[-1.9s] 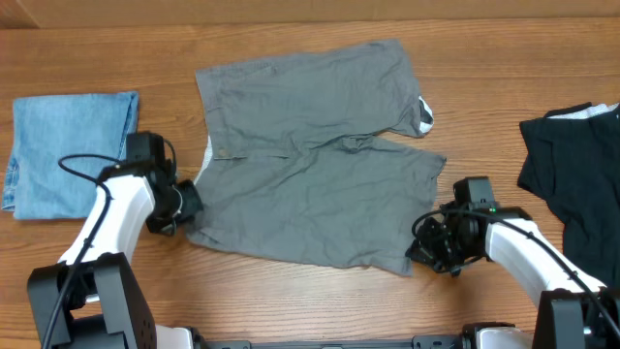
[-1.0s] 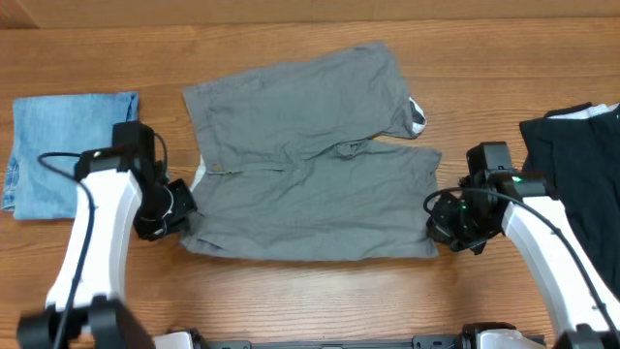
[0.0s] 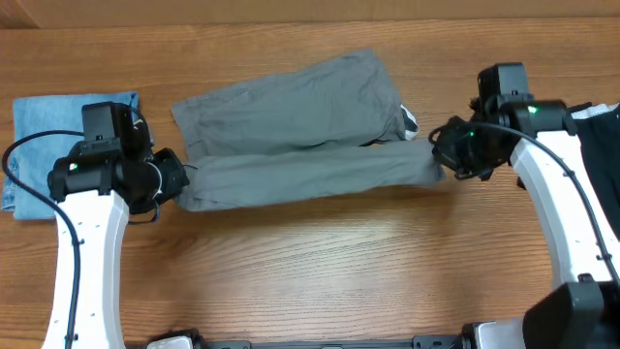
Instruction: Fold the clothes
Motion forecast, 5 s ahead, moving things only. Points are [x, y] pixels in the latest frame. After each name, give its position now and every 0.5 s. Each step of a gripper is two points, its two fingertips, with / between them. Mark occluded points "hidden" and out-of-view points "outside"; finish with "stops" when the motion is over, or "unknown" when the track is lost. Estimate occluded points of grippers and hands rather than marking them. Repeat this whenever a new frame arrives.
grey shorts: [301, 139] [305, 123] [300, 118] [296, 113] [290, 112] [287, 110] [280, 108] [275, 108] [275, 108] [275, 111] [300, 126]
robot's left gripper: [178, 183]/[178, 183] [175, 158]/[175, 158] [166, 146]/[166, 146] [164, 147]/[165, 147] [157, 133]/[158, 133] [148, 121]/[156, 115] [138, 115]/[179, 92] [203, 104]/[204, 104] [219, 128]/[219, 128] [220, 128]/[220, 128] [240, 129]/[240, 129]
robot's right gripper: [438, 158]/[438, 158] [434, 101]/[434, 101] [406, 75]/[406, 75] [390, 51]/[390, 51] [377, 57]/[377, 57] [372, 47]/[372, 47] [353, 25]/[390, 36] [369, 64]/[378, 65] [365, 82]/[365, 82] [368, 131]/[368, 131] [394, 172]/[394, 172]

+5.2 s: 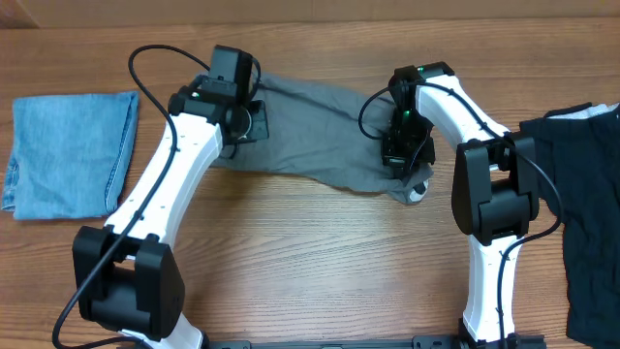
grey shorts: [312, 134] [312, 134] [312, 134] [312, 135] [311, 144] [314, 155] stops
robot's left gripper: [249, 128]/[249, 128] [257, 137]/[257, 137] [261, 137]/[261, 137] [263, 140]/[264, 139] [265, 164]/[265, 164] [270, 183]/[270, 183] stops
robot's right gripper: [398, 178]/[398, 178] [398, 184]/[398, 184] [401, 155]/[401, 155] [416, 139]/[416, 139] [415, 136]/[416, 136] [410, 137]/[422, 137] [383, 106]/[395, 106] [339, 142]/[339, 142] [323, 153]/[323, 153] [327, 106]/[327, 106] [342, 61]/[342, 61]

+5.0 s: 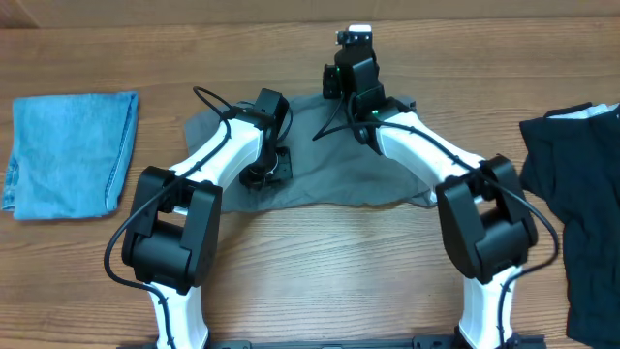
robot's left gripper: [274, 184]/[274, 184] [273, 184]/[275, 184] [273, 184]/[275, 184] [273, 184]/[275, 184] [274, 184]/[274, 184] [266, 128]/[292, 124] [303, 162]/[303, 162] [324, 170]/[324, 170] [318, 180]/[319, 180] [314, 183]/[315, 183] [310, 185]/[312, 185]
robot's right gripper: [342, 61]/[342, 61] [368, 94]/[368, 94] [346, 125]/[346, 125] [372, 88]/[372, 88] [399, 91]/[400, 91] [385, 110]/[388, 110] [341, 173]/[341, 173] [337, 178]/[337, 178] [344, 177]/[344, 177] [353, 179]/[353, 179] [399, 172]/[399, 172]

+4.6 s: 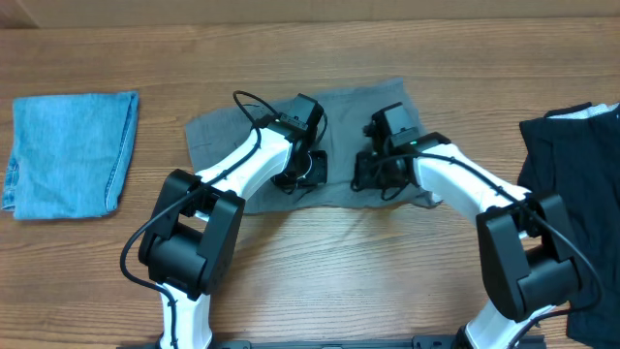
robot's left gripper: [313, 184]/[314, 183] [310, 185]/[312, 185] [302, 181]/[302, 181] [260, 145]/[267, 144] [242, 151]/[247, 150] [223, 118]/[228, 117] [221, 136]/[227, 134] [209, 136]/[210, 136] [178, 129]/[224, 112] [190, 162]/[234, 145] [250, 156]/[292, 144]
robot's right gripper: [361, 178]/[361, 178] [407, 171]/[407, 171] [413, 171]/[414, 171] [413, 171]/[415, 172] [413, 171]/[415, 172] [413, 171]/[415, 172] [413, 171]/[416, 172] [413, 171]/[416, 172] [403, 166]/[425, 174] [402, 150]/[428, 157] [448, 148]/[485, 169]

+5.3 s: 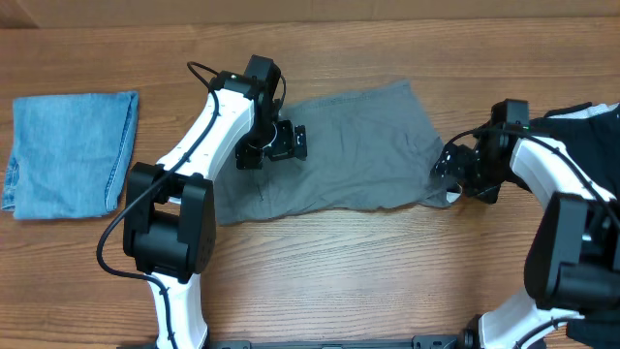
grey shorts: [326, 155] [326, 155] [331, 157] [335, 158] [342, 159] [338, 160] stops
robot's left gripper: [261, 167]/[303, 157] [262, 175]/[303, 164] [263, 175]/[303, 164] [267, 174]/[304, 164] [261, 136]/[303, 126] [303, 126]/[304, 126] [328, 141]/[328, 141] [327, 146]/[327, 146] [331, 145]/[331, 145] [329, 145]/[329, 145] [342, 155]/[342, 155]
robot's right gripper: [431, 173]/[464, 192] [412, 174]/[438, 188] [421, 187]/[422, 187] [443, 183]/[443, 183] [453, 182]/[453, 182] [429, 184]/[429, 184] [431, 186]/[431, 187] [424, 176]/[425, 176] [428, 190]/[428, 190] [431, 187]/[432, 187] [426, 182]/[426, 182]

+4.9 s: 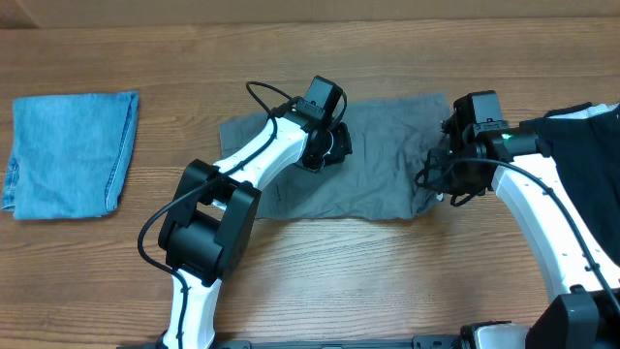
grey shorts: [335, 160] [331, 164] [328, 168] [333, 171] [337, 173] [343, 175] [344, 175] [344, 175] [344, 175] [336, 172] [333, 171]
robot's left gripper: [342, 155]/[342, 155] [343, 154]/[343, 154] [338, 157]/[338, 157] [332, 162]/[332, 162] [332, 161]/[333, 161] [331, 161]/[334, 161] [330, 163]/[333, 163] [330, 163]/[334, 163] [330, 163]/[334, 163] [330, 163]/[334, 162] [334, 159]/[334, 159]
robot's right gripper: [430, 182]/[430, 182] [383, 192]/[383, 192] [374, 199]/[374, 199] [405, 199]/[406, 199] [417, 213]/[441, 218] [453, 176]/[499, 201] [463, 171]/[497, 197] [446, 178]/[474, 202] [434, 180]/[454, 199] [421, 179]/[433, 192] [413, 185]/[414, 185]

